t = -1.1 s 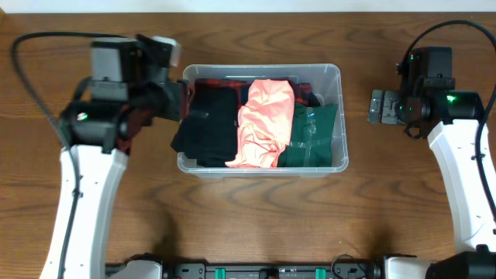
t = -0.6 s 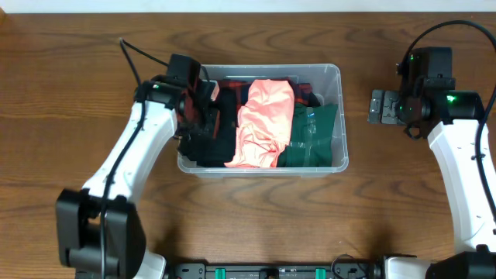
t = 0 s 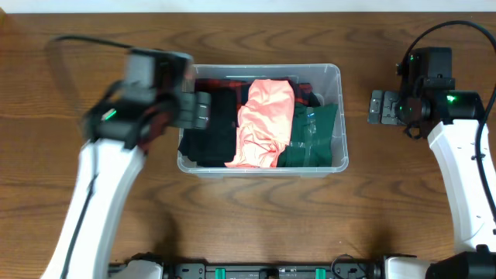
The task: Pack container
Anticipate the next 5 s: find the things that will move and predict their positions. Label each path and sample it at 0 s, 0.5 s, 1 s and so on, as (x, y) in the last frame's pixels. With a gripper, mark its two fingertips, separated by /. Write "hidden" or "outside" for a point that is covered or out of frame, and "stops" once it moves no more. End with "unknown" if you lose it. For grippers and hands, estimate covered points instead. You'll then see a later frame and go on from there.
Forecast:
robot's left gripper: (158, 97)/(200, 103) (84, 117)/(130, 105) (84, 157)/(138, 151) (106, 214)/(156, 207) (106, 214)/(156, 207) (106, 214)/(156, 207) (107, 214)/(156, 207) (107, 214)/(156, 207) (114, 209)/(163, 207) (137, 169)/(179, 172) (150, 155)/(190, 161)
robot's right gripper: (375, 108)/(420, 112) (370, 93)/(414, 95) (386, 140)/(438, 143) (385, 196)/(436, 201) (386, 198)/(438, 202) (380, 175)/(429, 178) (362, 155)/(406, 155) stops

